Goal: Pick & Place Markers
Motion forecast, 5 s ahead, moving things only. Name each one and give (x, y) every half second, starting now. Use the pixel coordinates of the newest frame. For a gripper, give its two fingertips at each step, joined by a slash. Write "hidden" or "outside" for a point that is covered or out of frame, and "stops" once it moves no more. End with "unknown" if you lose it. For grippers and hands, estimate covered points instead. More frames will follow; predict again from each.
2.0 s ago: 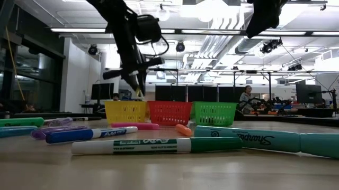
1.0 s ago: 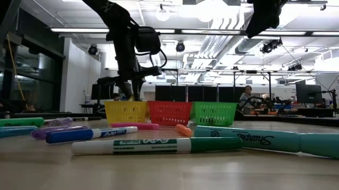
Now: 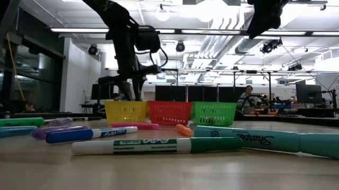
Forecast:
robot's left gripper: (134, 103)/(139, 102) (139, 91)/(145, 89) (148, 83)/(154, 80) (161, 76)/(167, 72) (180, 78)/(189, 70) (169, 79)/(184, 69) (180, 83)/(196, 75) (178, 100)/(199, 92) (174, 115)/(195, 108) (176, 116)/(195, 111) (174, 117)/(194, 111)
robot's right gripper: (247, 35)/(249, 39) (252, 38)/(254, 42) (252, 38)/(255, 42) (252, 38)/(254, 42) (252, 38)/(255, 42) (255, 39)/(257, 43) (265, 43)/(270, 47) stops

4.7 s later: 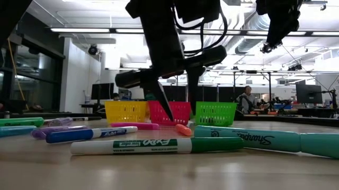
orange highlighter: (183, 129) (183, 129) (181, 130) (178, 130) (178, 130) (178, 130) (188, 105) (194, 76) (196, 49) (174, 49) (165, 50)
robot's left gripper: (174, 117)/(194, 111) (175, 129)/(195, 124) (170, 133)/(187, 129) (173, 136)/(179, 135) (168, 137)/(174, 136) (172, 134)/(177, 133) (188, 103)/(192, 102) (189, 75)/(193, 74) (192, 47)/(196, 46) (167, 48)/(170, 47) (160, 52)/(163, 52)
robot's right gripper: (268, 43)/(270, 47) (268, 43)/(270, 47) (269, 44)/(271, 47) (269, 44)/(271, 47) (269, 44)/(270, 47) (269, 44)/(270, 47) (272, 41)/(272, 45) (289, 27)/(287, 33) (308, 17)/(305, 24) (310, 15)/(306, 22) (303, 14)/(301, 21)

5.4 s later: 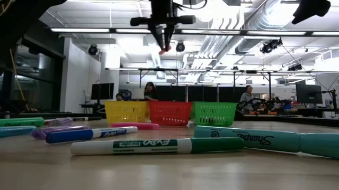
orange highlighter: (165, 50) (199, 38) (244, 28) (243, 35) (225, 32) (195, 43) (156, 68) (137, 81) (133, 91) (129, 101) hidden
robot's left gripper: (164, 51)/(166, 51) (198, 37)/(200, 36) (242, 31)/(245, 28) (241, 34)/(243, 31) (222, 34)/(224, 31) (193, 45)/(194, 42) (156, 80)/(158, 78) (132, 83)/(134, 82) (131, 96)/(134, 95) (130, 102)/(133, 101) (127, 102)/(137, 101)
robot's right gripper: (293, 18)/(292, 24) (292, 17)/(290, 24) (295, 15)/(291, 22) (296, 15)/(292, 22) (296, 15)/(291, 22) (293, 18)/(290, 24) (289, 20)/(288, 26) (279, 23)/(279, 28) stops

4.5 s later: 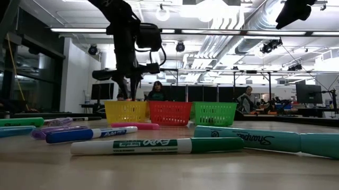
robot's left gripper: (130, 102)/(133, 101) (127, 102)/(137, 101) (145, 86)/(154, 82) (153, 60)/(162, 56) (155, 57)/(165, 50) (143, 27)/(150, 17) (138, 6)/outside outside outside outside outside
robot's right gripper: (276, 23)/(276, 29) (278, 24)/(277, 29) (281, 25)/(281, 31) (299, 19)/(296, 27) (323, 40)/(314, 55) (287, 26)/(278, 44) (256, 45)/(251, 64) (262, 96)/(260, 103) (261, 99)/(263, 106) (248, 95)/(248, 103) (276, 127)/(271, 127)

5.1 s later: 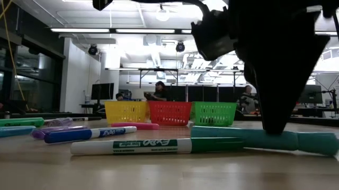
teal Sharpie highlighter: (266, 139) (262, 138) (258, 137) (257, 137) (254, 124) (247, 92) (239, 67) (228, 73) (217, 79) (210, 89) (210, 98)
robot's left gripper: outside outside outside outside outside outside outside (152, 15)/(157, 4) (157, 22)/(161, 13) (155, 27)/(159, 20) (155, 29)/(158, 21)
robot's right gripper: (273, 130)/(269, 129) (260, 142)/(251, 135) (266, 169)/(253, 155) (262, 164)/(257, 160) (262, 163)/(259, 160) (251, 109)/(250, 108) (242, 62)/(242, 62) (239, 59)/(240, 60) (215, 73)/(217, 75) (203, 94)/(206, 96) (208, 102)/(212, 104)

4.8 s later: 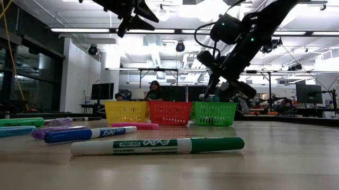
robot's left gripper: (155, 28)/(159, 21) (154, 30)/(157, 22) (154, 31)/(157, 23) (154, 31)/(157, 23) (157, 34)/(160, 26) (176, 34)/(180, 23) (201, 27)/(206, 14) (203, 26)/(208, 13) (185, 39)/(189, 26) (177, 55)/(181, 24) (154, 81)/(152, 66)
robot's right gripper: (204, 99)/(208, 101) (209, 103)/(213, 105) (207, 99)/(214, 104) (215, 68)/(220, 73) (241, 48)/(243, 53) (273, 44)/(271, 49) (298, 45)/(294, 50) (306, 42)/(301, 47) (305, 42)/(300, 47) (307, 46)/(302, 51) (312, 61)/(307, 66)

